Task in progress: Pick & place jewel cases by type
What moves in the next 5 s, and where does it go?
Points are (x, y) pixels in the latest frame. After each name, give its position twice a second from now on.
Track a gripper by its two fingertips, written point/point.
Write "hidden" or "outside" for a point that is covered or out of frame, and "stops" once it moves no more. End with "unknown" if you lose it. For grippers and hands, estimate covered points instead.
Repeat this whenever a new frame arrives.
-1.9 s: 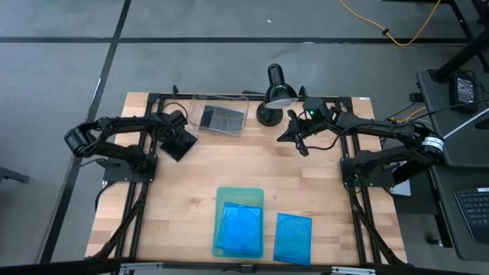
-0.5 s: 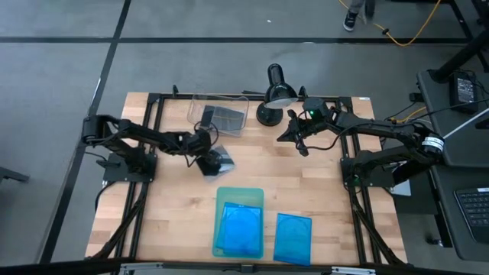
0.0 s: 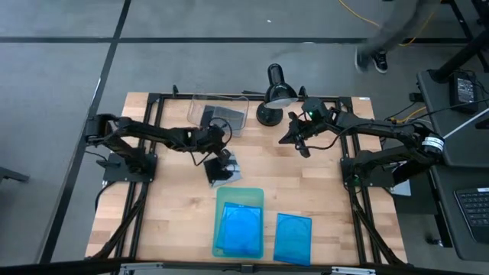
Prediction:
black jewel case: (222, 170) (222, 170) (222, 170) (222, 170) (223, 169) (229, 167) (231, 166) (231, 163) (232, 161) (235, 158) (235, 157)
robot's left gripper: (226, 145)/(226, 145) (211, 152)/(211, 152) (195, 172)/(195, 172) (201, 178)/(205, 178) (203, 174)/(210, 173) (213, 174)/(220, 171) (215, 170)/(221, 168) (218, 163)/(224, 162) (219, 161)/(225, 160) (220, 157)/(226, 156) (221, 155)/(226, 154)
robot's right gripper: (279, 142)/(279, 142) (279, 155)/(279, 155) (262, 160)/(262, 160) (253, 159)/(253, 159) (252, 162)/(252, 162) (251, 168)/(251, 167) stops

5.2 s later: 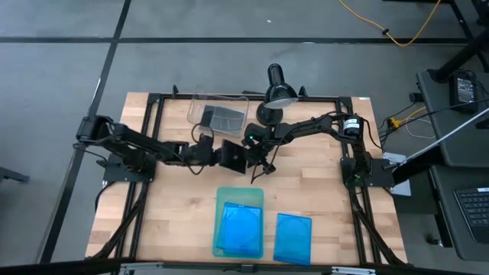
black jewel case: (235, 157) (236, 156) (236, 156) (233, 152) (226, 135) (219, 123) (219, 118) (223, 113) (226, 107) stops
robot's left gripper: (228, 158)/(233, 157) (231, 158)/(235, 157) (232, 158)/(233, 157) (228, 156)/(228, 156) (221, 142)/(221, 143) (209, 127)/(209, 127) (207, 119)/(207, 120) (217, 120)/(217, 121) (216, 111)/(216, 112) stops
robot's right gripper: (249, 168)/(249, 168) (249, 168)/(249, 168) (250, 168)/(250, 168) (256, 162)/(256, 162) (270, 143)/(270, 143) (283, 122)/(283, 122) stops

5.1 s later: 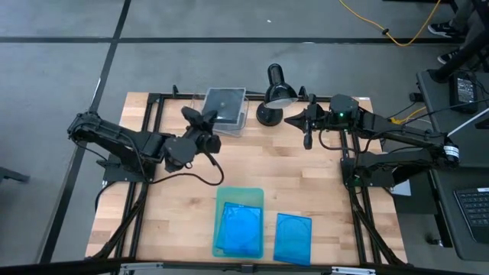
black jewel case: (224, 106) (231, 98) (235, 109) (235, 106) (219, 101) (215, 100) (217, 102) (225, 111) (227, 115) (225, 120) (225, 120)
robot's left gripper: (217, 111)/(217, 111) (218, 107)/(219, 107) (227, 114)/(227, 114) (226, 110)/(227, 110) (213, 104)/(214, 104) (211, 102)/(211, 102) (211, 102)/(212, 102) (222, 111)/(223, 111) (224, 115)/(227, 115) (208, 113)/(214, 114) (199, 103)/(205, 104)
robot's right gripper: (285, 120)/(285, 120) (285, 121)/(285, 121) (285, 122)/(285, 121) (285, 122)/(285, 122) (286, 124)/(286, 123) (281, 128)/(281, 128) (276, 134)/(276, 134) stops

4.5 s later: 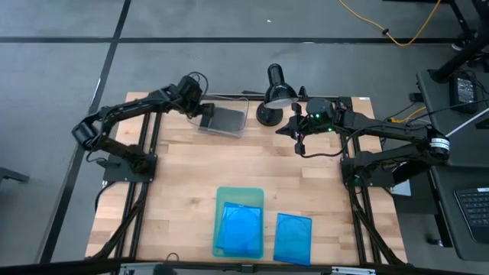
blue jewel case: (293, 239) (293, 239) (293, 239) (293, 239) (293, 239) (292, 237) (289, 223) (281, 199) (278, 181) (275, 173) (273, 165)
robot's left gripper: (208, 113)/(214, 114) (199, 103)/(205, 104) (204, 110)/(209, 113) (205, 112)/(210, 116) (206, 112)/(211, 116) (206, 112)/(211, 116) (206, 112)/(211, 116) (207, 115)/(212, 119) (207, 116)/(212, 120) (205, 113)/(211, 117) (204, 111)/(210, 115)
robot's right gripper: (276, 132)/(276, 132) (276, 136)/(276, 136) (288, 164)/(287, 164) (296, 208)/(296, 207) (292, 233)/(292, 233) (291, 233)/(291, 233) (289, 216)/(289, 216) (282, 195)/(282, 195) (279, 177)/(279, 177) (271, 157)/(271, 157) (262, 155)/(262, 155)

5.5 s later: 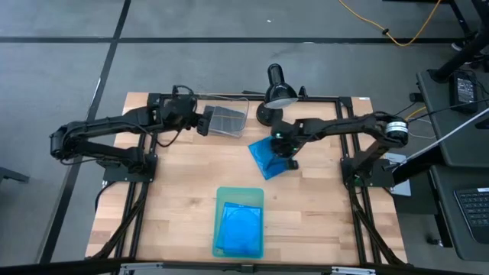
blue jewel case: (270, 157) (269, 157) (269, 157) (260, 160) (256, 162) (252, 163) stops
robot's left gripper: (204, 116)/(210, 119) (216, 136)/(223, 140) (221, 149)/(227, 152) (221, 153)/(227, 156) (223, 167)/(229, 168) (228, 168)/(233, 167) (225, 161)/(231, 161) (224, 160)/(230, 160) (233, 161)/(239, 160) (234, 163)/(240, 162) (237, 161)/(243, 161)
robot's right gripper: (277, 156)/(277, 156) (298, 152)/(298, 152) (287, 152)/(287, 152) (276, 158)/(276, 158) (272, 162)/(272, 162) (268, 164)/(268, 164) stops

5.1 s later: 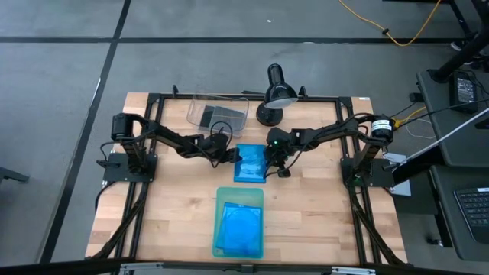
robot's left gripper: (238, 161)/(244, 161) (237, 162)/(243, 162) (237, 166)/(243, 166) (246, 155)/(250, 155) (251, 160)/(255, 161) (251, 160)/(255, 160) (251, 159)/(255, 159) (251, 158)/(256, 158) (244, 161)/(249, 161) (245, 161)/(247, 161) (244, 162)/(245, 162)

